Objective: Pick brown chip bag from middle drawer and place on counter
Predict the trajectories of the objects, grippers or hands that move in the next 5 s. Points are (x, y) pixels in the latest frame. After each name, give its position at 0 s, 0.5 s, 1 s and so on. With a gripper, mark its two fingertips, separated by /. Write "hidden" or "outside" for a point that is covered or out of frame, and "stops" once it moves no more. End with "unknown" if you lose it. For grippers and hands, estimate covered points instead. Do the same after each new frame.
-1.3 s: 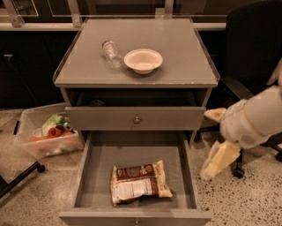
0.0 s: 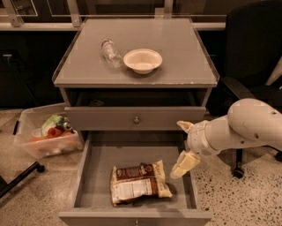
robot gripper: (177, 123)/(173, 177) (162, 129)/(160, 179) (146, 135)/(148, 181) (142, 143)/(145, 186) (143, 144)/(146, 187) (145, 153)/(148, 194) (144, 158)/(146, 199) (141, 163)/(143, 202) (141, 166)/(141, 200) (140, 170)/(140, 197) (142, 172)/(142, 192)

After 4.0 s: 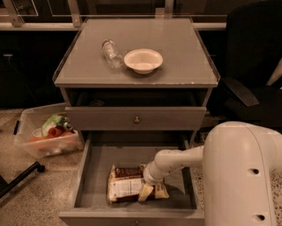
brown chip bag: (137, 184) (136, 185) (137, 184) (140, 183) (144, 181) (150, 166) (153, 149) (158, 131) (172, 101) (185, 75) (193, 64)
robot gripper: (141, 166)/(141, 200) (140, 170)/(140, 197) (142, 172)/(142, 192) (145, 171)/(145, 187) (148, 169)/(149, 185) (154, 152)/(155, 170) (157, 134)/(158, 152) (161, 115)/(163, 134) (176, 88)/(176, 106) (191, 64)/(188, 83) (200, 55)/(195, 73)

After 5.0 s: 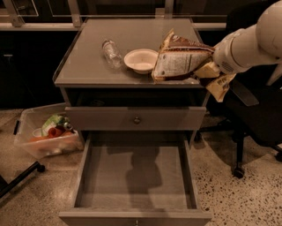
brown chip bag: (193, 64) (189, 57) (186, 51) (183, 45) (181, 40) (181, 36) (182, 35) (184, 36) (185, 41) (185, 45) (185, 46)
robot gripper: (200, 55)/(195, 73) (196, 51)/(190, 67) (192, 47)/(185, 60) (188, 43)/(180, 54) (187, 39)/(178, 49) (186, 37)/(176, 45) (187, 38)/(177, 45) (189, 39)/(178, 46) (190, 44)/(179, 50) (190, 47)/(179, 53) (189, 49)/(178, 54)

